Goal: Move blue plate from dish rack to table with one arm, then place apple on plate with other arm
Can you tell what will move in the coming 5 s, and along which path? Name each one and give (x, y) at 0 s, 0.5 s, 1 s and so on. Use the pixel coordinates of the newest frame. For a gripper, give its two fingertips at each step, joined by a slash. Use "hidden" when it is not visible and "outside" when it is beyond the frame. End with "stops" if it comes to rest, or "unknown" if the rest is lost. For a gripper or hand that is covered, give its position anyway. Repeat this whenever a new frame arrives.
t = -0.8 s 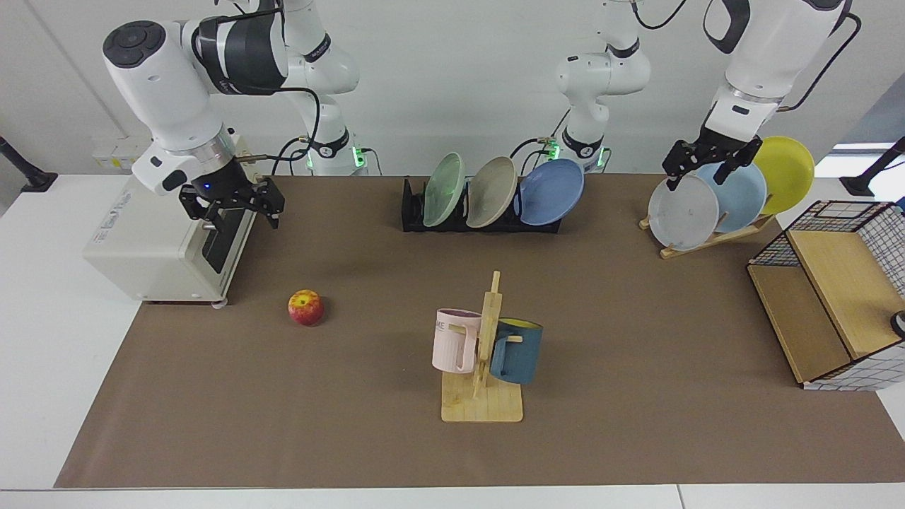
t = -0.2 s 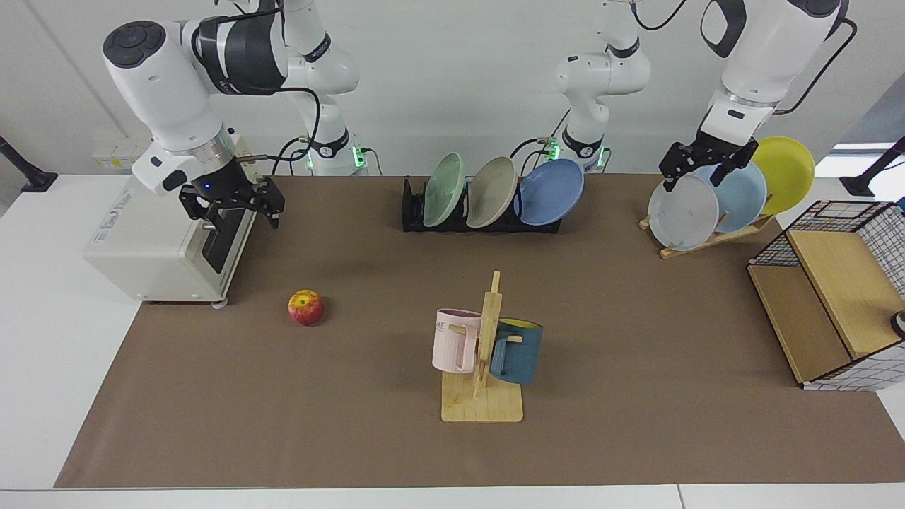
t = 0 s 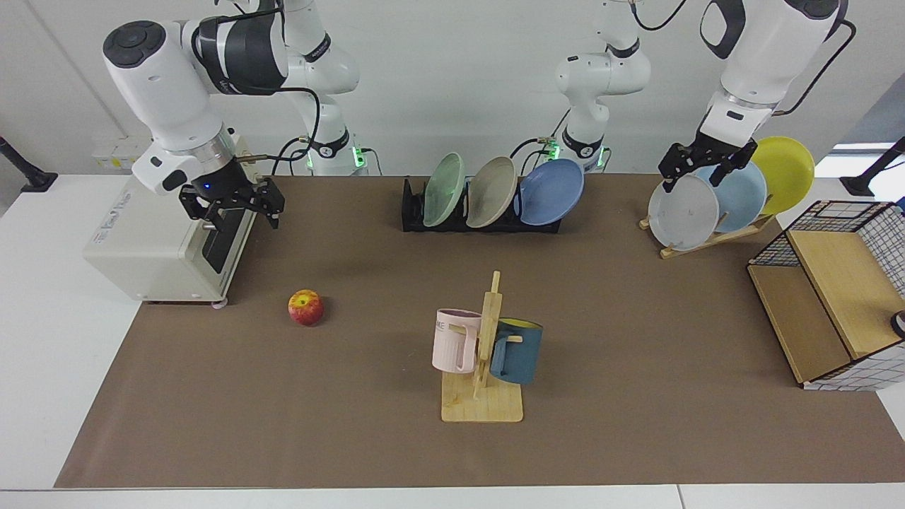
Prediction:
blue plate: (552, 191) (552, 191) (552, 191) (552, 191) (552, 191) (552, 191) (553, 192) (553, 202) (585, 202) (574, 230) (534, 260)
red apple: (305, 307) (305, 307) (305, 307) (305, 307) (305, 307) (305, 307) (305, 307) (302, 308) (283, 279) (272, 266) (267, 259)
robot's left gripper: (668, 190)/(712, 184) (676, 199)/(720, 193) (664, 185)/(711, 177) (598, 167)/(640, 153) (584, 186)/(621, 173) (572, 193)/(607, 182) (578, 196)/(598, 190) (586, 194)/(589, 193) (615, 184)/(617, 184) (658, 207)/(661, 206) (579, 256)/(581, 255)
robot's right gripper: (226, 231)/(275, 227) (226, 231)/(275, 227) (226, 231)/(275, 227) (248, 267)/(294, 263) (272, 294)/(315, 290) (285, 306)/(324, 303) (298, 308)/(325, 305) (294, 309)/(322, 306) (277, 284)/(308, 281) (257, 259)/(289, 257) (258, 259)/(291, 257)

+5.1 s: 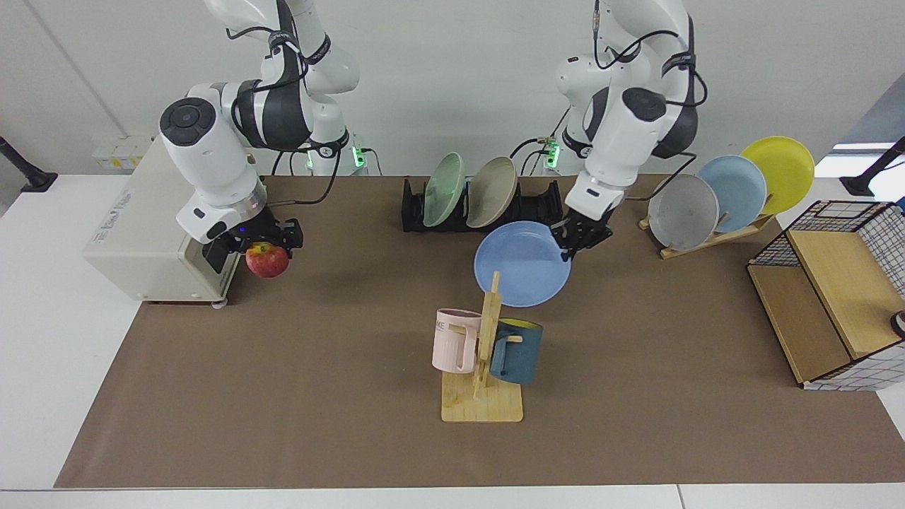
blue plate: (522, 263) (485, 280) (480, 280) stops
red apple: (267, 259) (271, 259) (281, 259) (313, 256) (331, 254) (393, 247) (456, 259) (473, 265) stops
robot's left gripper: (565, 260)/(567, 260) (524, 279)/(526, 279) (518, 277)/(520, 277) (511, 281)/(525, 281) (545, 278)/(582, 274) (631, 238)/(674, 230) (681, 189)/(726, 185) (683, 193)/(728, 189) (678, 197)/(724, 193) (674, 199)/(719, 196) (676, 204)/(722, 201)
robot's right gripper: (258, 259)/(291, 257) (261, 259)/(293, 257) (267, 260)/(299, 257) (303, 258)/(334, 255) (317, 256)/(348, 253) (380, 247)/(410, 248) (449, 256)/(475, 260) (464, 264)/(488, 268) (457, 261)/(494, 267) (401, 264)/(444, 264) (286, 246)/(335, 244)

